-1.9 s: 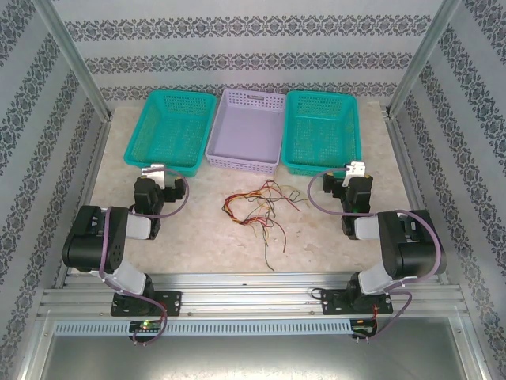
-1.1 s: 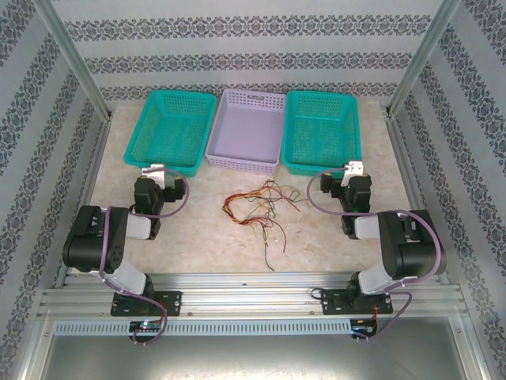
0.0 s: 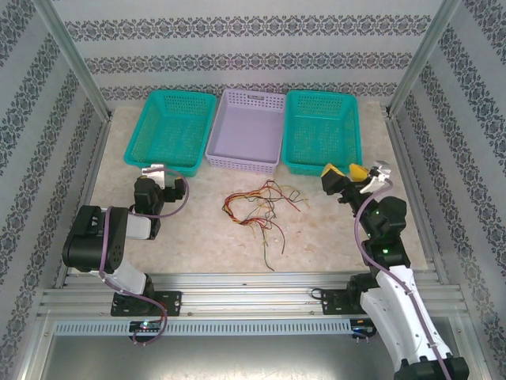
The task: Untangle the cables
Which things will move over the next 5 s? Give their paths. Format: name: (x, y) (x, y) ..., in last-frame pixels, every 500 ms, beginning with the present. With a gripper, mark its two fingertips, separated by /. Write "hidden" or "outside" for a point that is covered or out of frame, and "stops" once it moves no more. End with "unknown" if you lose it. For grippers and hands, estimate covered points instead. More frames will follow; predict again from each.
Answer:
tangled cable bundle: (258, 211) (258, 211) (258, 211) (258, 211) (258, 211) (258, 211) (258, 211) (257, 212) (256, 213) (250, 206) (252, 193)
yellow cable: (254, 205) (254, 205) (254, 205) (254, 205) (254, 205) (254, 205) (254, 205) (254, 204) (254, 203) (250, 193) (255, 177)
robot's left gripper: (152, 176)/(178, 177) (152, 176)/(178, 177) (150, 177)/(177, 177) (132, 162)/(160, 156) (152, 181)/(172, 166) (187, 212)/(211, 205) (212, 214)/(230, 211) (225, 206)/(233, 205) (228, 204)/(229, 204) (229, 183)/(229, 183) (237, 171)/(237, 171)
robot's right gripper: (328, 165)/(350, 166) (308, 176)/(335, 176) (287, 193)/(313, 187) (265, 206)/(290, 195) (255, 213)/(274, 204) (252, 223)/(262, 218) (252, 223)/(258, 220) (254, 224)/(258, 222) (255, 224)/(262, 220) (264, 203)/(278, 195) (253, 187)/(267, 188)

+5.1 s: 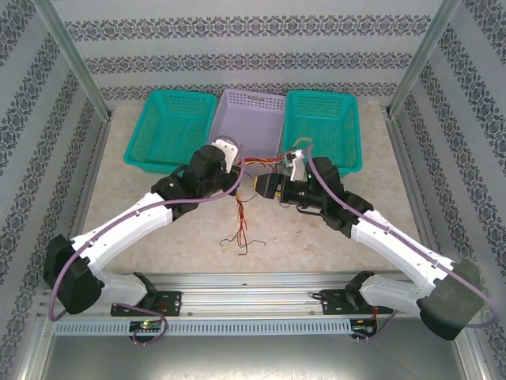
tangled cable bundle: (253, 190) (260, 191) (264, 185) (278, 175) (282, 168) (276, 164) (277, 166) (281, 166) (276, 170) (270, 176) (266, 183)
yellow cable: (256, 174) (263, 172) (270, 164) (281, 154) (286, 146) (283, 141) (284, 142) (288, 144) (284, 146) (279, 151) (277, 160)
robot's left gripper: (239, 169)/(239, 169) (252, 175)/(252, 175) (258, 180)/(258, 180) (259, 178)/(264, 184) (253, 182)/(268, 204) (260, 185)/(276, 206) (267, 190)/(274, 199) (255, 181)/(271, 200) (256, 185)/(270, 202) (257, 180)/(265, 189) (260, 194)/(260, 195)
robot's right gripper: (254, 182)/(267, 186) (257, 166)/(267, 177) (262, 164)/(266, 169) (266, 158)/(267, 158) (273, 146)/(274, 146) (263, 141)/(264, 142) (264, 141)/(264, 141) (272, 140)/(272, 141) (265, 146)/(265, 146) (262, 154)/(262, 155) (269, 158)/(269, 158)

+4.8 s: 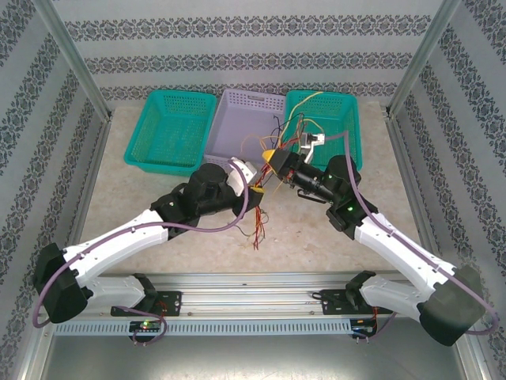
tangled cable bundle: (270, 177) (262, 191) (265, 193) (263, 193) (262, 194) (263, 196) (263, 198) (262, 188) (261, 176) (263, 173) (269, 182)
yellow cable: (279, 153) (274, 171) (280, 174) (273, 172) (270, 173) (269, 175) (269, 177) (268, 166) (268, 152) (268, 150) (271, 165)
robot's left gripper: (260, 187)/(264, 190) (256, 199)/(257, 200) (260, 203)/(261, 204) (258, 192)/(258, 193) (260, 197)/(260, 198) (259, 194)/(260, 195) (260, 196)/(261, 197) (260, 195)/(261, 196) (256, 190)/(256, 190) (223, 172)/(223, 172) (228, 181)/(231, 183)
robot's right gripper: (264, 155)/(264, 155) (269, 162)/(270, 163) (291, 153)/(297, 158) (295, 169)/(302, 172) (271, 181)/(278, 184) (266, 177)/(273, 182) (271, 173)/(271, 173) (281, 178)/(281, 178) (293, 167)/(293, 167) (341, 162)/(341, 162) (320, 157)/(320, 157)

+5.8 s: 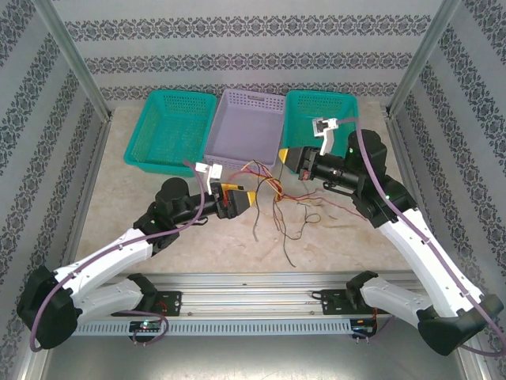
tangled cable bundle: (279, 198) (273, 201) (266, 211) (265, 216) (266, 179) (254, 218) (248, 235) (248, 226) (247, 218) (246, 209) (241, 211)
yellow cable: (274, 188) (274, 196) (272, 206) (275, 213) (284, 153) (277, 196) (262, 222) (256, 211) (258, 202) (259, 192) (285, 185)
robot's left gripper: (243, 188)/(255, 194) (246, 188)/(257, 195) (239, 177)/(254, 182) (236, 176)/(237, 176) (222, 175)/(223, 176) (218, 191)/(219, 192) (221, 198)/(222, 198) (221, 184)/(222, 184) (221, 180)/(222, 180) (211, 179)/(212, 179) (193, 182)/(194, 181)
robot's right gripper: (280, 153)/(280, 153) (268, 157)/(268, 157) (256, 167)/(256, 167) (269, 166)/(269, 166) (320, 155)/(320, 155) (319, 156)/(324, 159) (267, 182)/(280, 175) (245, 204)/(253, 198) (238, 207)/(239, 206) (264, 188)/(264, 188) (309, 172)/(309, 172)

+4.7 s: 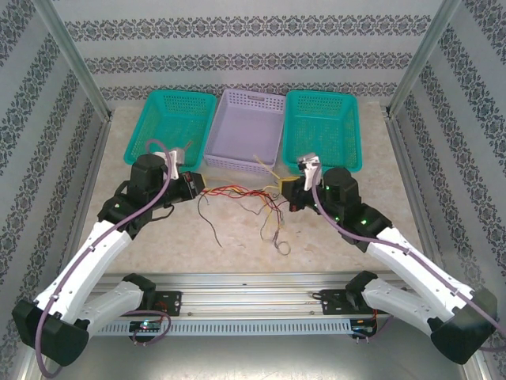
tangled cable bundle: (246, 205) (233, 215) (232, 214) (235, 208) (228, 217) (225, 217) (223, 216) (221, 215) (223, 217) stops
yellow cable: (260, 188) (301, 184) (332, 172) (360, 160) (327, 174) (295, 193) (332, 199) (361, 193) (351, 131) (339, 102) (329, 129)
robot's left gripper: (203, 180)/(204, 180) (185, 182)/(186, 182) (179, 183)/(180, 183) (175, 184)/(176, 184) (170, 184)/(172, 183) (168, 183)/(169, 183) (166, 175)/(167, 175) (165, 177)/(166, 176) (170, 180)/(171, 179) (174, 181)/(175, 181) (175, 181)/(177, 181)
robot's right gripper: (281, 181)/(281, 181) (340, 168)/(340, 168) (383, 152)/(383, 152) (428, 135)/(428, 135) (378, 136)/(378, 136) (321, 156)/(321, 156) (332, 165)/(332, 165) (383, 153)/(383, 153) (374, 83)/(374, 83) (374, 40)/(374, 40) (346, 88)/(346, 88)

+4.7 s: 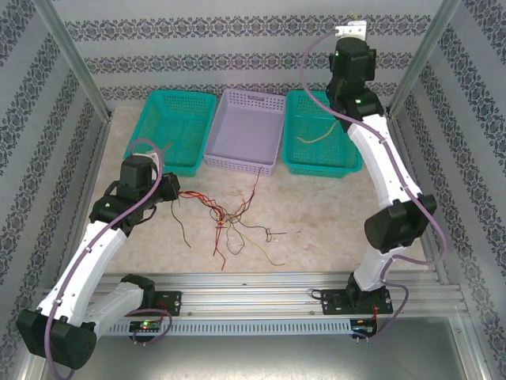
tangled cable bundle: (225, 218) (226, 218) (226, 218) (226, 218) (226, 218) (226, 218) (227, 218) (231, 216) (231, 210) (227, 206) (226, 205)
yellow cable: (336, 104) (324, 146) (323, 151) (323, 151) (325, 145) (325, 141) stops
robot's left gripper: (174, 181)/(175, 181) (176, 181)/(177, 181) (177, 181)/(178, 181) (177, 182)/(179, 181) (178, 182)/(179, 182) (178, 182)/(179, 182) (179, 182)/(180, 182) (191, 179)/(192, 178) (191, 167)/(192, 166) (187, 161)/(188, 161) (186, 161)/(187, 161)
robot's right gripper: (363, 48)/(363, 48) (341, 110)/(341, 110) (328, 136)/(328, 136) (326, 134)/(333, 134) (326, 117)/(342, 117) (319, 113)/(339, 113) (332, 127)/(354, 131) (262, 178)/(278, 170) (248, 226)/(261, 216) (251, 247)/(261, 238) (251, 248)/(251, 248)

